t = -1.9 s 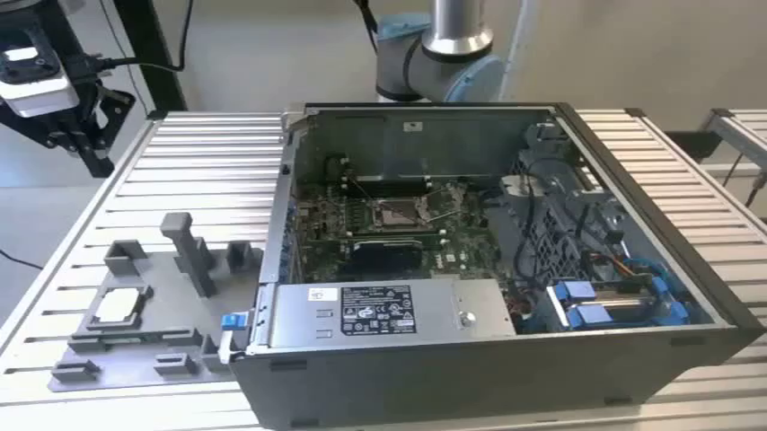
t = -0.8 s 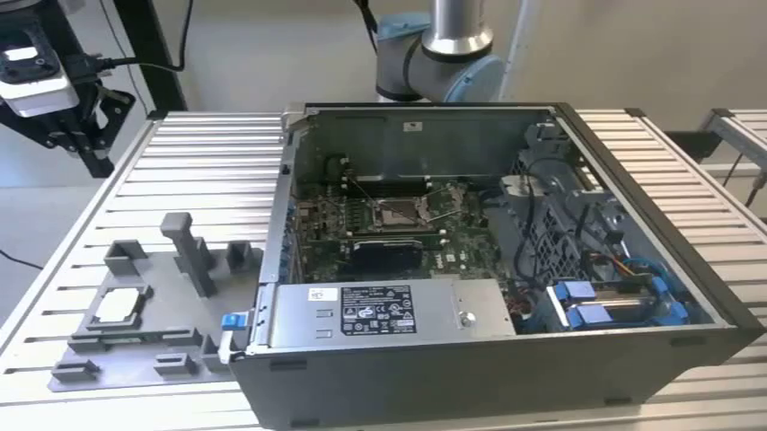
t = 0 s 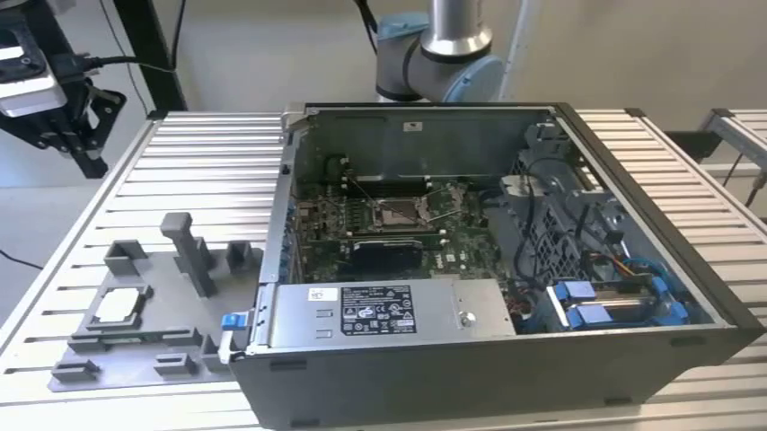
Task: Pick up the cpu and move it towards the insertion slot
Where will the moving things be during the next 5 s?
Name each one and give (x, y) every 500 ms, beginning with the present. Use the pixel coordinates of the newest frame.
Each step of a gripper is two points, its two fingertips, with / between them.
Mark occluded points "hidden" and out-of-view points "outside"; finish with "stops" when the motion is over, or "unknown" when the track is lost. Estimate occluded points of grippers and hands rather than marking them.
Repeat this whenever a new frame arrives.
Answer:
black two-finger gripper: (92, 175)/(101, 174) (81, 181)/(89, 179) (69, 187)/(78, 184) (65, 193)/(74, 190) (64, 195)/(73, 193) (64, 195)/(73, 193) (59, 195)/(77, 193) (43, 193)/(90, 191) (38, 193)/(93, 190) stops

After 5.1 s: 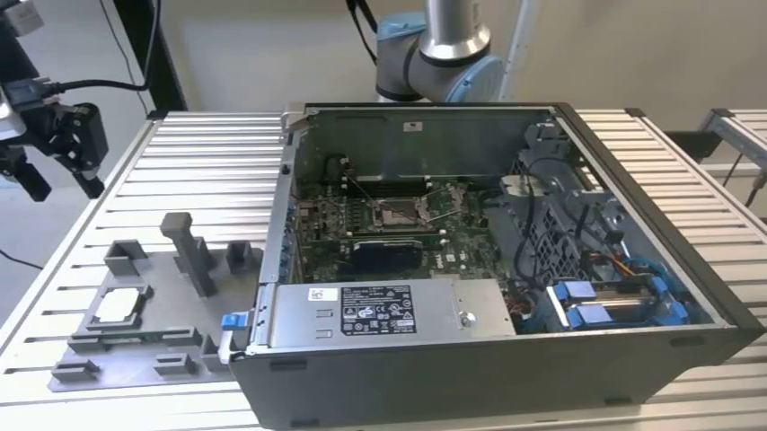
black two-finger gripper: (42, 198)/(96, 195) (47, 204)/(100, 201) (53, 209)/(105, 207) (59, 214)/(109, 212) (64, 219)/(114, 217) (69, 225)/(118, 223) (74, 231)/(123, 228) (80, 235)/(128, 233) (86, 239)/(133, 237) (90, 244)/(137, 241) (90, 246)/(136, 244)

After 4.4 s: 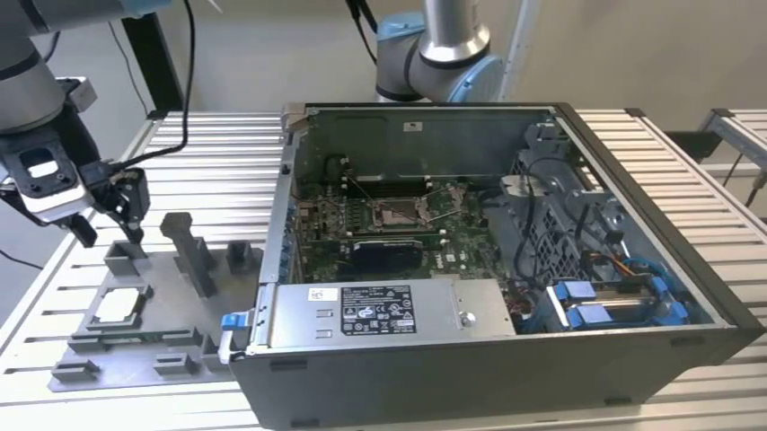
black two-finger gripper: (90, 243)/(137, 241) (90, 246)/(136, 243) (90, 248)/(136, 246) (90, 251)/(136, 249) (90, 254)/(136, 252) (89, 256)/(135, 254) (88, 258)/(134, 256) (87, 260)/(133, 257) stops

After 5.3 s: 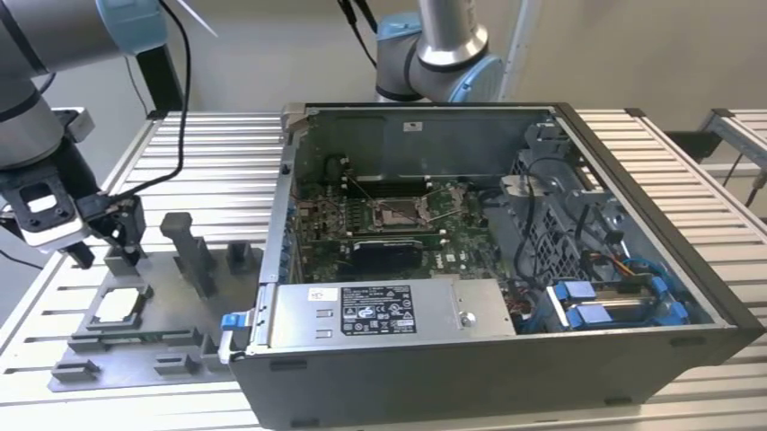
black two-finger gripper: (86, 266)/(133, 262) (86, 267)/(133, 263) (86, 267)/(133, 264) (86, 268)/(132, 264) (85, 269)/(132, 265) (86, 271)/(132, 268) (86, 273)/(133, 271) (86, 276)/(133, 274) (87, 279)/(133, 277) (87, 282)/(133, 280) (87, 285)/(133, 283)

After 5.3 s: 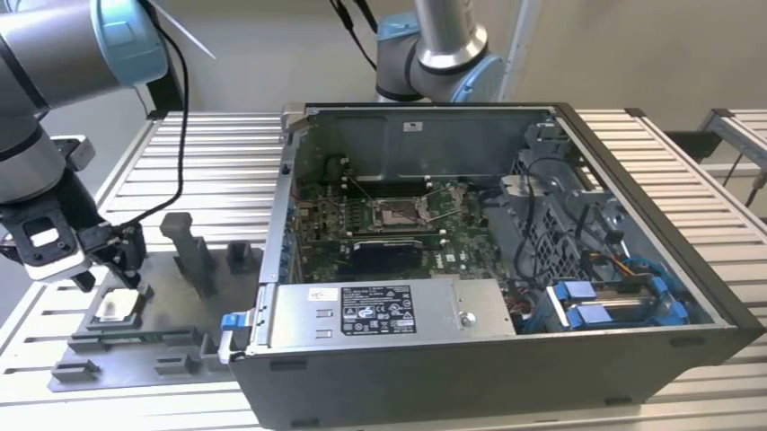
black two-finger gripper: (88, 287)/(133, 285) (89, 292)/(134, 289) (91, 296)/(135, 294) (92, 300)/(137, 298) (95, 305)/(138, 302) (96, 307)/(139, 304) (96, 309)/(140, 306) (97, 308)/(139, 306) (98, 308)/(138, 306) stops

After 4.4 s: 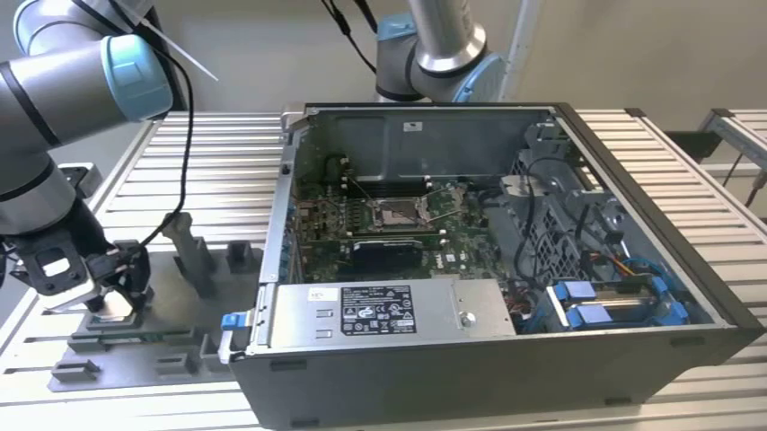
silver square CPU: (117, 304) (115, 301) (113, 299) (110, 296) (108, 293) (100, 285) (93, 277) (85, 269) (77, 262) (70, 255) (63, 248)
black two-finger gripper: (98, 308)/(137, 305) (96, 305)/(135, 303) (93, 302)/(132, 300) (90, 300)/(130, 297) (88, 297)/(128, 295) (80, 290)/(122, 287) (73, 283)/(116, 279) (66, 275)/(110, 272) (59, 268)/(104, 264) (52, 260)/(98, 257) (44, 252)/(93, 249)

